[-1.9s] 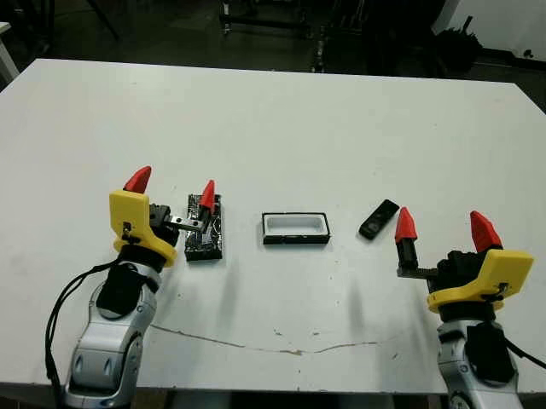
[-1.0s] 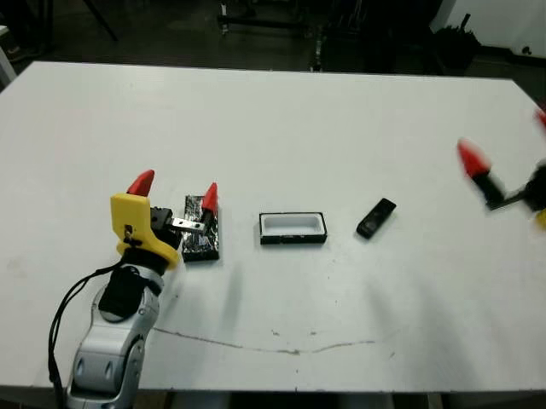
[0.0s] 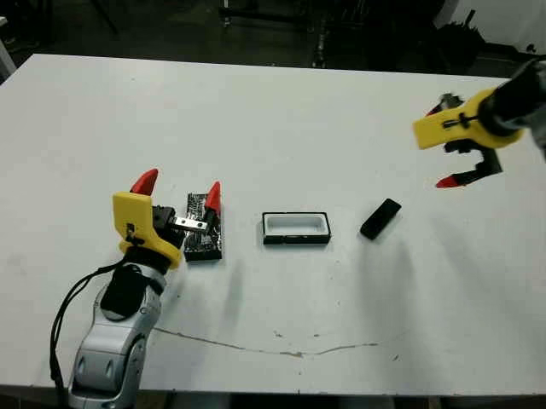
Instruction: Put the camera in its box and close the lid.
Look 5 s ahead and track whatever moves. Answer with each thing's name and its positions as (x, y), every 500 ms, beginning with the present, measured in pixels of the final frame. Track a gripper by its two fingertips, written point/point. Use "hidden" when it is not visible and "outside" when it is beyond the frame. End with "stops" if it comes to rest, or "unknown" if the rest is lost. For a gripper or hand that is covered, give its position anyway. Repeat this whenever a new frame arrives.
right gripper: (435, 186)/(422, 122) (403, 204)/(372, 159) (389, 216)/(356, 175) (389, 215)/(353, 177) (393, 215)/(357, 174) (399, 213)/(366, 170) (406, 211)/(375, 166) (408, 223)/(377, 176) (402, 226)/(372, 181) (398, 228)/(369, 185) (397, 228)/(372, 190)

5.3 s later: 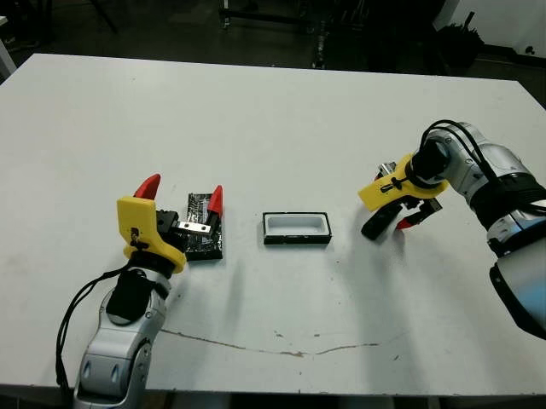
small black camera: (381, 219) (379, 217) (373, 210) (371, 196) (354, 186) (333, 184) (308, 191) (292, 193) (286, 196) (286, 199) (287, 206)
left gripper: (160, 174)/(221, 185) (161, 175)/(222, 186) (162, 175)/(223, 186) (163, 175)/(224, 186) (165, 176)/(226, 187) (170, 177)/(231, 187) (174, 180)/(234, 188) (170, 182)/(231, 190) stops
right gripper: (396, 228)/(374, 193) (388, 221)/(379, 203) (384, 216)/(379, 201) (381, 206)/(377, 189) (362, 201)/(360, 182) (341, 202)/(339, 181) (318, 207)/(316, 187) (303, 210)/(300, 190) (297, 213)/(294, 192) (296, 216)/(294, 195) (298, 222)/(295, 201)

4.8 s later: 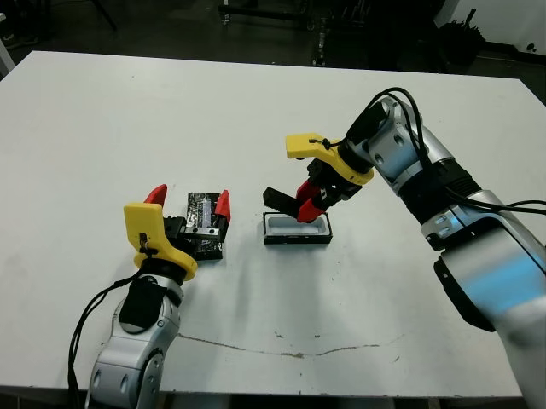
small black camera: (287, 204) (289, 208) (291, 213) (293, 215) (296, 216) (300, 217) (299, 217) (296, 225) stops
left gripper: (166, 184)/(227, 190) (166, 184)/(227, 190) (166, 184)/(228, 189) (167, 184)/(228, 189) (167, 184)/(228, 189) (167, 182)/(229, 189) (166, 181)/(228, 187) (168, 181)/(229, 187) (163, 180)/(223, 188) (157, 178)/(218, 190) (152, 177)/(212, 192)
right gripper: (297, 221)/(294, 199) (299, 225)/(296, 203) (301, 228)/(298, 207) (304, 230)/(301, 208) (307, 230)/(304, 209) (311, 230)/(307, 209) (311, 230)/(307, 209) (323, 234)/(317, 204) (349, 220)/(356, 195) (375, 205)/(396, 186) (401, 190)/(435, 177)

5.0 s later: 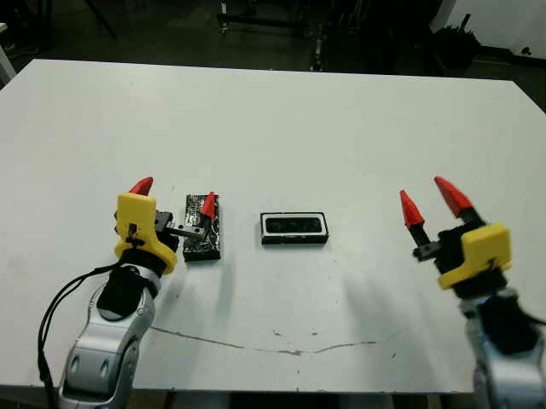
glossy black box lid: (204, 227) (204, 227) (204, 227) (204, 227) (204, 227) (204, 227) (204, 227) (200, 225) (194, 221) (199, 211) (213, 191)
left gripper: (152, 177)/(212, 192) (154, 182)/(217, 193) (155, 187)/(222, 193) (159, 194)/(225, 200) (163, 201)/(229, 208) (165, 207)/(230, 215) (166, 213)/(228, 222) (171, 215)/(220, 223) (175, 215)/(209, 224) (184, 203)/(212, 219) (201, 179)/(223, 203)
right gripper: (401, 190)/(435, 177) (404, 191)/(423, 184) (406, 193)/(411, 191) (402, 194)/(407, 192) (398, 195)/(403, 192) (395, 195)/(400, 193) (393, 196)/(398, 193) (391, 195)/(396, 193) (389, 195)/(394, 192) (388, 195)/(393, 193) (385, 198)/(391, 196)

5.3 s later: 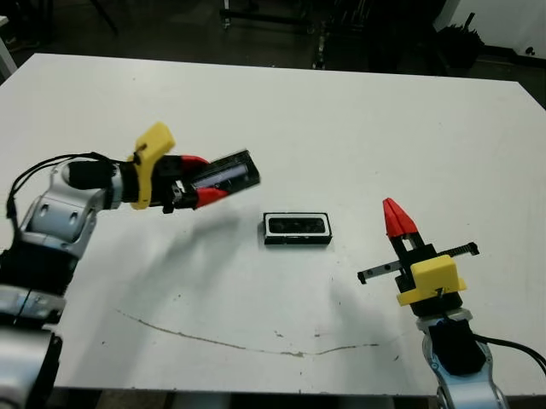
glossy black box lid: (222, 178) (244, 195) (261, 209) (268, 213) (287, 221) (292, 222) (297, 223) (296, 222) (293, 220) (288, 218) (280, 219)
left gripper: (212, 164)/(229, 193) (234, 180)/(247, 210) (253, 193)/(262, 223) (259, 198)/(268, 228) (277, 205)/(285, 235) (284, 206)/(292, 237) (289, 206)/(298, 238) (287, 204)/(295, 236) (284, 201)/(291, 233) (278, 201)/(287, 231) (270, 203)/(280, 232)

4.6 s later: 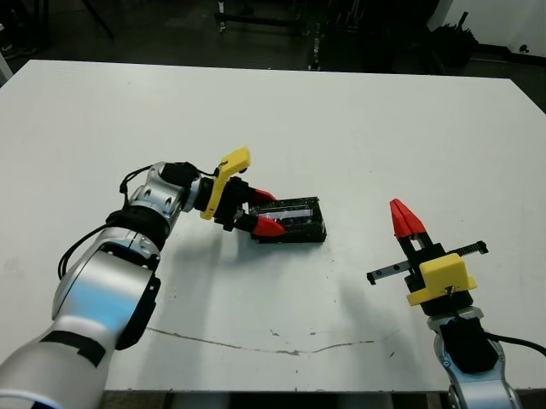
glossy black box lid: (287, 218) (279, 219) (281, 219) (288, 221) (293, 221) (305, 223) (307, 226) (305, 228) (302, 228) (300, 227) (298, 227)
left gripper: (277, 201)/(286, 231) (269, 204)/(278, 233) (270, 204)/(280, 233) (278, 206)/(287, 235) (282, 207)/(292, 237) (295, 208)/(305, 240) (299, 210)/(308, 243) (306, 210)/(312, 246) (282, 193)/(291, 231) (236, 163)/(252, 203) (189, 134)/(213, 175)
right gripper: (391, 201)/(396, 199) (394, 201)/(399, 199) (396, 200)/(401, 198) (404, 200)/(409, 198) (404, 201)/(409, 199) (406, 202)/(411, 199) (406, 203)/(412, 200) (406, 202)/(412, 200) (405, 202)/(410, 200) stops

